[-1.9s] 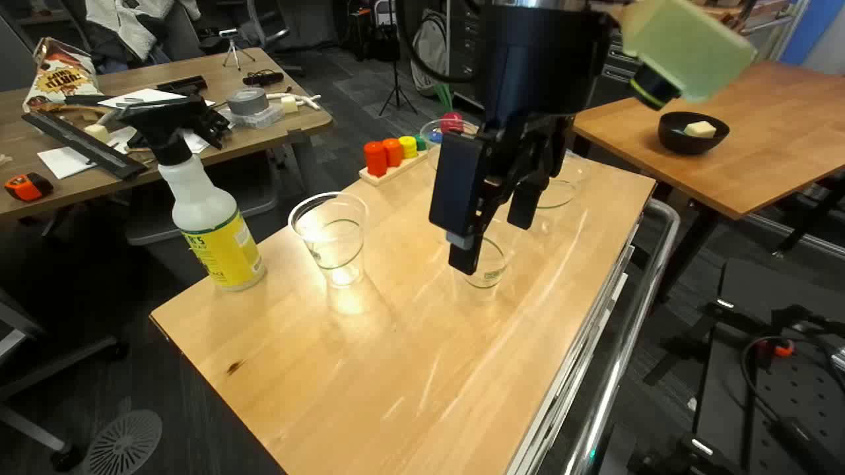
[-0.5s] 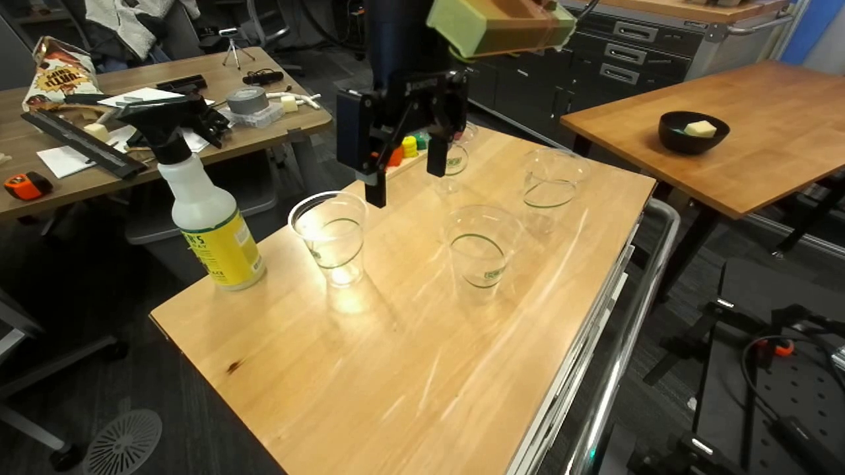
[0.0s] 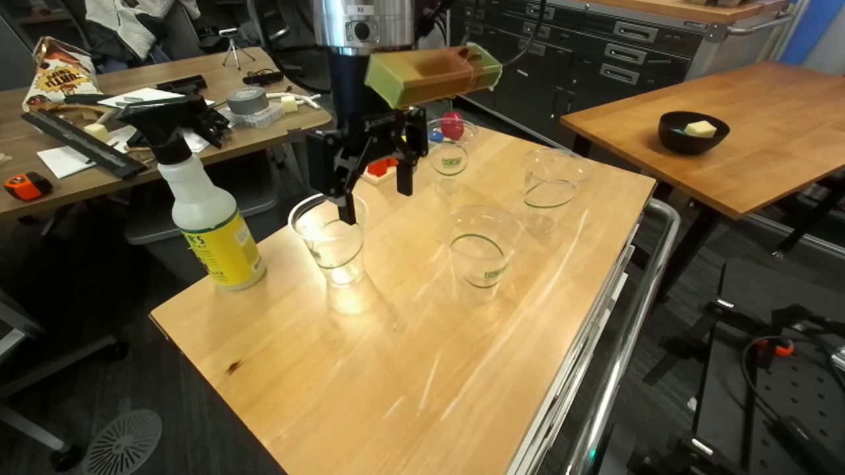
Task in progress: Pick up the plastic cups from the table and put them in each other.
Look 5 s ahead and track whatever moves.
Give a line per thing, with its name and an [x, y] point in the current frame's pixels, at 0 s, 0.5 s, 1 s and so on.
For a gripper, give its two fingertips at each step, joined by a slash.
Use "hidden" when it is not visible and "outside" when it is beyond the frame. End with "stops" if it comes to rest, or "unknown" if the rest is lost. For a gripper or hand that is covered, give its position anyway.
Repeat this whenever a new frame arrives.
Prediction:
clear plastic cup with green stripe: [334, 240] [334, 240] [334, 242] [349, 189] [374, 98] [404, 77] [436, 103] [459, 137] [461, 154] [459, 154] [454, 153]
gripper: [403, 197]/[351, 225] [387, 216]/[357, 235] [362, 227]/[359, 229] [359, 216]/[355, 217] [390, 88]/[386, 87] [456, 58]/[453, 57] [487, 90]/[484, 90] [491, 121]/[479, 120] [509, 118]/[466, 119] [520, 126]/[467, 131] [495, 147]/[464, 149]

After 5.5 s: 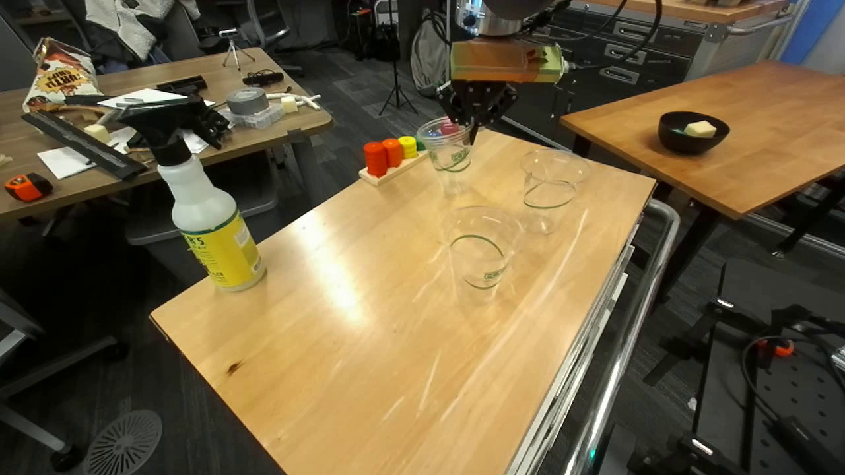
clear plastic cup with green stripe: [449, 152] [469, 125] [493, 95] [542, 63] [565, 90] [568, 133] [560, 174] [556, 189] [556, 189] [550, 188] [536, 192]
clear plastic cup with green stripe: [450, 157] [469, 132] [492, 103] [540, 71] [563, 98] [566, 139] [558, 179] [554, 193] [554, 193] [549, 192] [535, 196]
clear plastic cup with green stripe: [549, 191] [549, 191] [549, 191] [549, 191] [549, 191] [553, 193] [557, 196] [554, 197] [554, 197] [549, 197] [535, 201]
gripper: [469, 145]/[465, 145] [457, 146]/[454, 145] [502, 97]/[498, 96] [569, 57]/[566, 56] [604, 71]/[600, 70] [592, 135]/[589, 135] [593, 158]/[575, 156] [613, 155]/[561, 151] [619, 168]/[564, 170] [589, 176]/[561, 177] [564, 177]/[559, 177]

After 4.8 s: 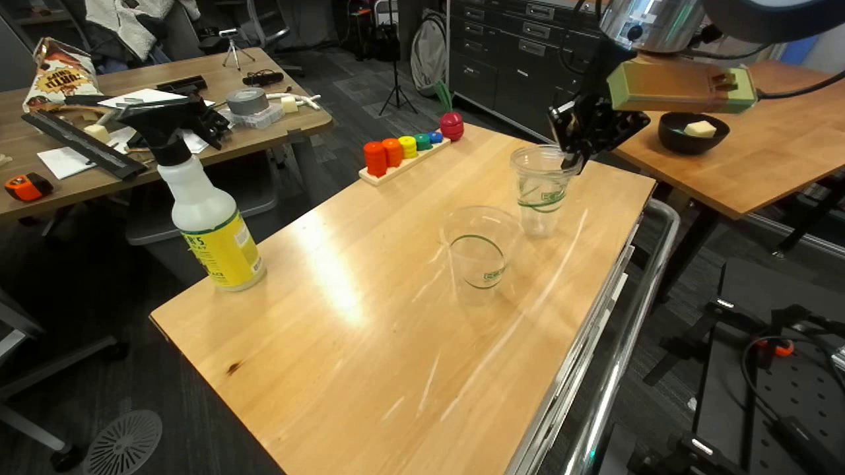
clear plastic cup with green stripe: [543, 187] [527, 198] [498, 134] [469, 64] [468, 95] [472, 150] [479, 186] [489, 208] [486, 216] [488, 242] [487, 248]
clear plastic cup with green stripe: [541, 191] [526, 202] [498, 140] [469, 72] [468, 103] [472, 158] [479, 193] [489, 216] [486, 224] [487, 248] [486, 253]
clear plastic cup with green stripe: [541, 197] [526, 208] [498, 146] [469, 79] [468, 111] [472, 166] [479, 201] [488, 223] [486, 231] [487, 252] [485, 257]
gripper: [572, 174]/[565, 174] [555, 182]/[549, 182] [527, 115]/[521, 116] [505, 17]/[498, 16] [496, 51]/[489, 50] [502, 128]/[496, 128] [500, 157]/[495, 158] [515, 183]/[511, 185] [505, 188]/[501, 189] [517, 196]/[496, 206] [544, 187]/[504, 208]

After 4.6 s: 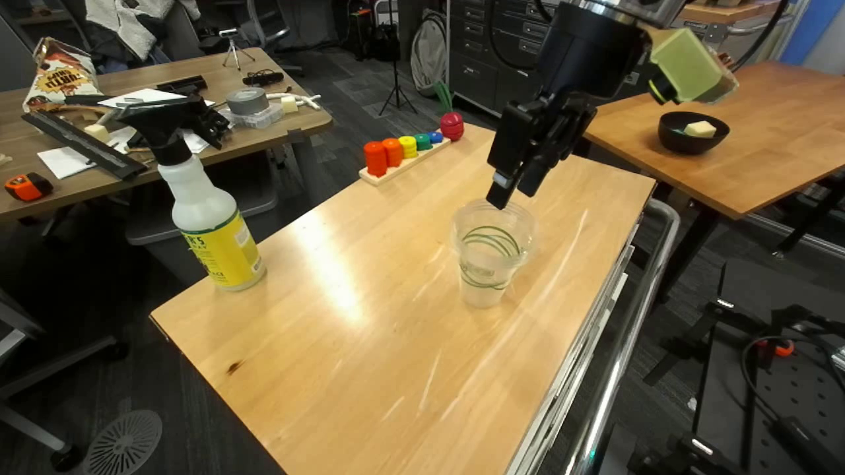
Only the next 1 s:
gripper: [522, 197]/[496, 209] [550, 179]/[509, 199] [623, 46]/[566, 61]

